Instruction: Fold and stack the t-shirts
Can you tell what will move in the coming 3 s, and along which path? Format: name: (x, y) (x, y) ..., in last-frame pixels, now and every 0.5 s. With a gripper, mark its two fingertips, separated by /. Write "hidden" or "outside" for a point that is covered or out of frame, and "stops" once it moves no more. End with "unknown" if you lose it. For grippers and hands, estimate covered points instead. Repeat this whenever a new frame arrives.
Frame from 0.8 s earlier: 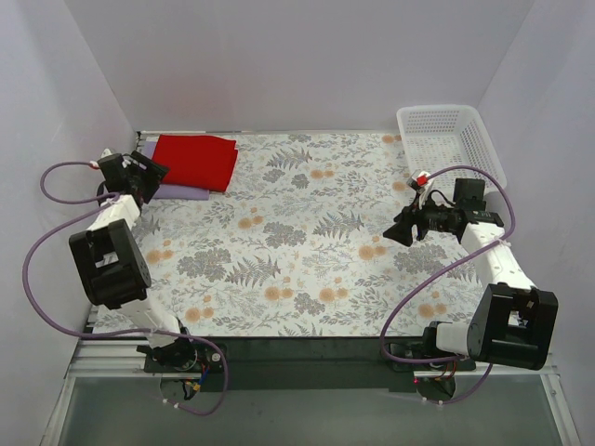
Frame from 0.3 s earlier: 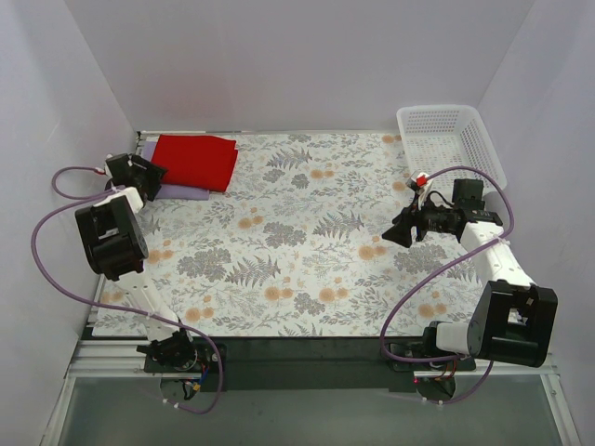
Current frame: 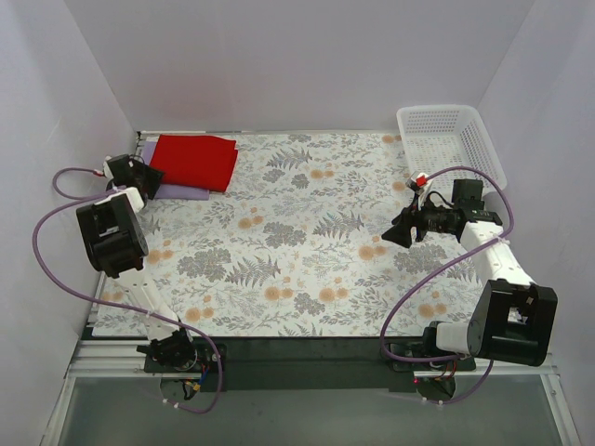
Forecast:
robot's left gripper: (161, 179)/(158, 168) (158, 168)/(158, 168) (153, 156)/(153, 156) (155, 178)/(154, 175) (149, 192)/(146, 174) (208, 212)/(214, 189) (212, 227)/(224, 208)
robot's right gripper: (382, 235)/(392, 221) (382, 235)/(392, 222) (382, 235)/(392, 222) (382, 235)/(392, 222) (382, 236)/(392, 222) (404, 232)/(428, 214) (449, 215)/(488, 215)

